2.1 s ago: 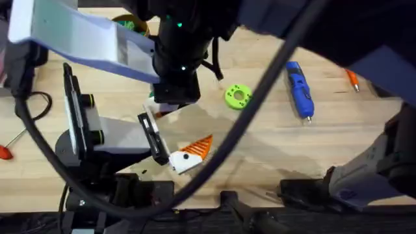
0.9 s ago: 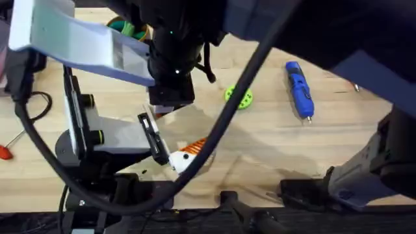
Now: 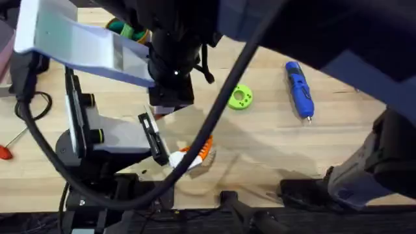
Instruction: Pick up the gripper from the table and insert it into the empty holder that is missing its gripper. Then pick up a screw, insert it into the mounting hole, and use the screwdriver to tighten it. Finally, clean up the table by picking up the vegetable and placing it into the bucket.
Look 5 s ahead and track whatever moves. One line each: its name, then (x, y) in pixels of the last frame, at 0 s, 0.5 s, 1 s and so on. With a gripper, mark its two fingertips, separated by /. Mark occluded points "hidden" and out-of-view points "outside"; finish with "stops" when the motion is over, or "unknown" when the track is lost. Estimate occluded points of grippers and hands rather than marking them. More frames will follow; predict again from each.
robot's left gripper: (195, 103)/(213, 136) (195, 103)/(213, 136) (195, 103)/(213, 136) (195, 103)/(213, 136) (195, 103)/(213, 136) (195, 103)/(213, 136) (200, 113)/(207, 125) (204, 119)/(204, 119) stops
robot's right gripper: (160, 102)/(160, 102) (161, 123)/(159, 83) (169, 100)/(181, 55) (203, 79)/(230, 47) (256, 77)/(291, 58) (258, 78)/(293, 60) (260, 80)/(294, 62) (279, 70)/(320, 60) (298, 63)/(334, 63) (282, 78)/(309, 76) (282, 85)/(309, 83)

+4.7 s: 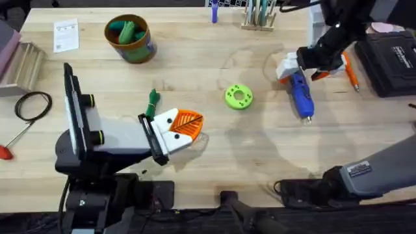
blue electric screwdriver: (300, 92) (299, 91) (297, 89) (302, 72) (301, 12) (228, 3) (170, 17) (148, 54) (142, 50) (143, 56) (145, 61)
robot's right gripper: (284, 80)/(312, 78) (283, 85)/(308, 83) (295, 83)/(295, 83) (301, 71)/(301, 71) outside outside outside (132, 41)/(132, 41) (129, 48)/(129, 48) (129, 50)/(129, 50) (135, 60)/(135, 60)

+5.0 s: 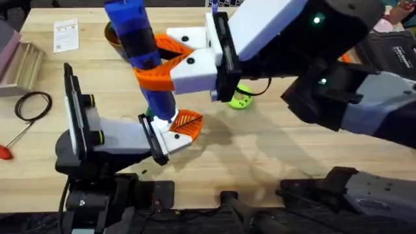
blue electric screwdriver: (145, 61) (146, 61) (142, 60) (141, 60) (179, 61) (243, 63) (293, 67) (286, 79) stops
robot's left gripper: (204, 119)/(204, 119) (204, 119)/(204, 119) (204, 119)/(204, 119) (204, 119)/(204, 119) (204, 119)/(204, 119) (204, 119)/(204, 119) (204, 119)/(204, 119) (204, 119)/(204, 119) (196, 105)/(212, 134) (190, 98)/(211, 128) (136, 69)/(176, 87)
robot's right gripper: (135, 60)/(135, 60) (136, 61)/(136, 61) (130, 58)/(130, 58) (129, 60)/(129, 60) (141, 45)/(141, 45) (239, 27)/(239, 27) (283, 62)/(283, 62) (277, 77)/(277, 77) (266, 76)/(283, 55) (275, 33)/(313, 18) (294, 35)/(337, 28)

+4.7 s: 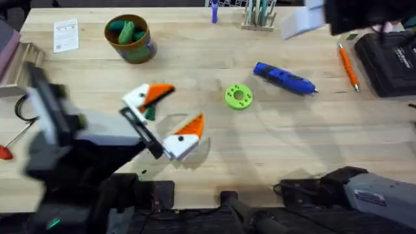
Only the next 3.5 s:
green toy vegetable: (152, 105) (152, 105) (152, 105) (152, 105) (152, 105) (147, 90) (139, 65) (131, 40)
robot's left gripper: (177, 90)/(203, 115) (125, 69)/(166, 80) (113, 74)/(154, 84) (127, 100)/(159, 100) (137, 108)/(164, 107) (152, 105)/(152, 105) (131, 47)/(131, 47) (120, 6)/(120, 6)
robot's right gripper: (289, 31)/(331, 21) (280, 58)/(317, 52) (272, 87)/(305, 82) stops

